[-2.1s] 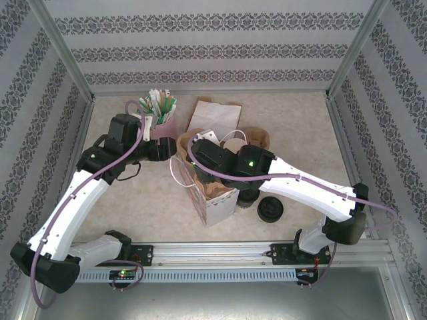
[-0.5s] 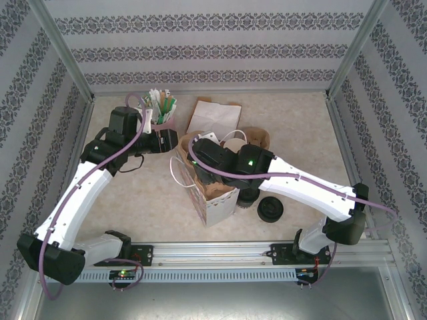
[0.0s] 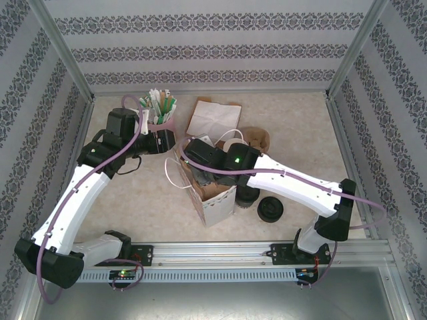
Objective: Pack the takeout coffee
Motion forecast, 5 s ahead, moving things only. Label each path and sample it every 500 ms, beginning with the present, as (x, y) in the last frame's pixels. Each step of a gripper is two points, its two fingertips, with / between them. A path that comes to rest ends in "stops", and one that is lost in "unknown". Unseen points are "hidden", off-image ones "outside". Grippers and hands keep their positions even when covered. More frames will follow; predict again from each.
brown pulp cup carrier: (205, 171) (205, 175) (205, 177) (206, 179) (206, 180) (206, 182) (206, 183) stops
robot's left gripper: (158, 139)/(173, 138) (160, 140)/(175, 139) (160, 143)/(175, 142) (160, 143)/(174, 143) (160, 143)/(174, 143) (158, 143)/(173, 142) (157, 144)/(172, 143) (156, 146)/(171, 145) stops
robot's right gripper: (199, 171)/(208, 167) (199, 175)/(208, 171) (203, 174)/(211, 170) (201, 177)/(209, 172) (200, 180)/(208, 176) (201, 182)/(209, 178) (202, 187)/(210, 183) (202, 191)/(210, 187) (203, 195)/(212, 190) (202, 195)/(214, 189) (193, 183)/(210, 176)

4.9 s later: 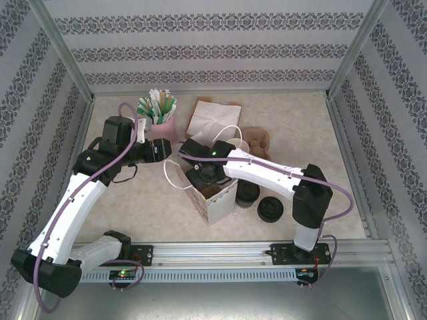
robot's left gripper: (156, 148)/(170, 147) (156, 149)/(170, 148) (156, 149)/(170, 148) (156, 149)/(169, 148) (157, 149)/(169, 148) (158, 150)/(169, 148) (158, 149)/(169, 147) (157, 148)/(168, 147) (152, 152)/(163, 150) (150, 157)/(161, 154) (149, 158)/(160, 155)
robot's right gripper: (194, 184)/(211, 177) (195, 181)/(208, 175) (195, 179)/(209, 173) (195, 178)/(209, 172) (196, 175)/(209, 170) (197, 169)/(212, 163) (225, 150)/(242, 144) (265, 151)/(283, 149) (260, 179)/(274, 180) (235, 191)/(248, 188) (237, 189)/(252, 187)

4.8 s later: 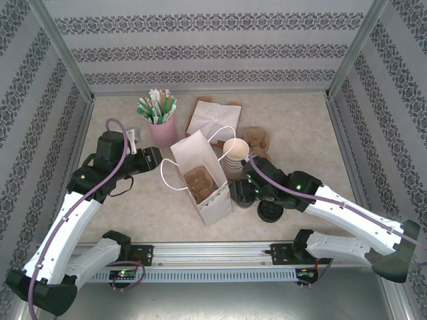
coffee cup with black lid: (247, 193) (247, 193) (247, 193) (247, 193) (247, 193) (248, 194) (251, 194) (252, 194) (252, 193) (252, 192) (259, 181)
robot's right gripper: (233, 190)/(247, 187) (238, 191)/(256, 187) (239, 190)/(260, 188) (237, 191)/(258, 189) (239, 191)/(258, 188) (244, 190)/(262, 188) (245, 191)/(265, 189) (244, 192)/(265, 189) (245, 190)/(265, 187) (245, 190)/(265, 187) (248, 186)/(265, 184)

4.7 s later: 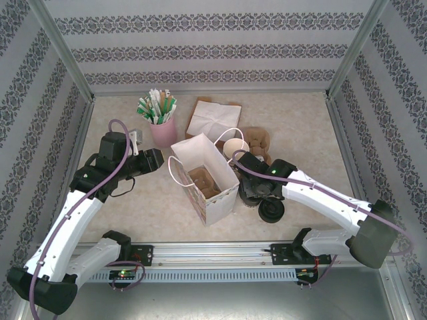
brown pulp cup carrier: (205, 187) (205, 187) (205, 187) (205, 187) (206, 188) (207, 189) (207, 192) stops
paper bag with handles: (206, 179) (206, 179) (206, 179) (206, 179) (206, 181) (207, 183) (206, 187) (205, 189) stops
coffee cup with black lid: (252, 192) (263, 174) (275, 156) (258, 139) (232, 145) (206, 157) (211, 178) (214, 191) (214, 195) stops
robot's left gripper: (151, 160)/(162, 157) (151, 159)/(162, 156) (149, 153)/(160, 150) (154, 151)/(165, 148) (161, 149)/(172, 146) (165, 156)/(176, 153) (166, 162)/(177, 159) (163, 164)/(174, 161) (157, 165)/(168, 162) (154, 159)/(166, 156) (156, 155)/(168, 152)
robot's right gripper: (246, 190)/(264, 187) (251, 179)/(269, 178) (274, 160)/(293, 156) (259, 140)/(278, 133) (218, 143)/(236, 132) (200, 158)/(216, 147) (202, 176)/(216, 164) (202, 189)/(216, 177) (202, 193)/(216, 182) (203, 197)/(216, 186) (206, 198)/(219, 188)

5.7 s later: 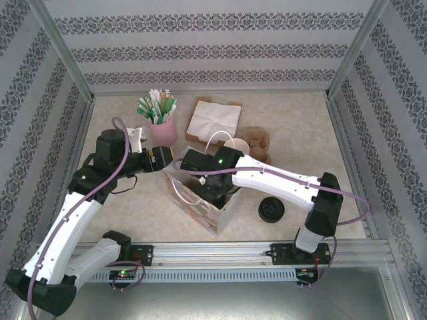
robot's left gripper: (161, 155)/(173, 154) (164, 157)/(177, 156) (166, 157)/(178, 157) (167, 157)/(180, 156) (168, 157)/(180, 157) (167, 157)/(180, 156) (167, 157)/(180, 156) (167, 156)/(180, 155) (165, 153)/(179, 152) (158, 145)/(170, 144) (154, 114)/(161, 114)
robot's right gripper: (205, 201)/(218, 190) (205, 202)/(218, 192) (206, 204)/(219, 194) (207, 206)/(219, 195) (207, 207)/(219, 197) (207, 207)/(221, 196) (207, 206)/(225, 191) (204, 201)/(225, 184) (202, 191)/(225, 174) (216, 167)/(233, 156) (249, 148)/(265, 143)

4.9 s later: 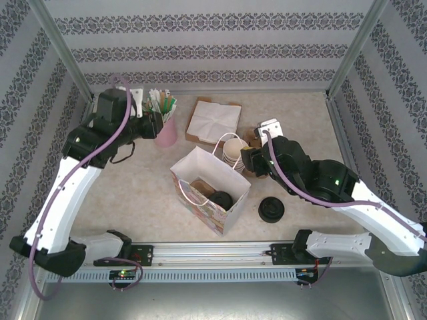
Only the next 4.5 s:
green wrapped straw: (161, 115) (161, 115) (161, 115) (161, 115) (161, 115) (162, 115) (159, 109) (148, 109) (164, 125) (179, 145)
robot's left gripper: (153, 119)/(160, 119) (170, 95)/(177, 96) (172, 97)/(180, 99) (170, 96)/(177, 99) (169, 99)/(177, 102) (171, 98)/(172, 98) (158, 82)/(159, 82) (136, 91)/(136, 91) (136, 110)/(136, 110) (160, 126)/(161, 126)
robot's right gripper: (245, 149)/(262, 143) (257, 152)/(273, 148) (257, 158)/(273, 154) (253, 159)/(269, 154) (251, 159)/(268, 155) (251, 160)/(267, 155) (251, 157)/(268, 153) (252, 151)/(269, 148) (251, 148)/(268, 146) (252, 148)/(269, 145)

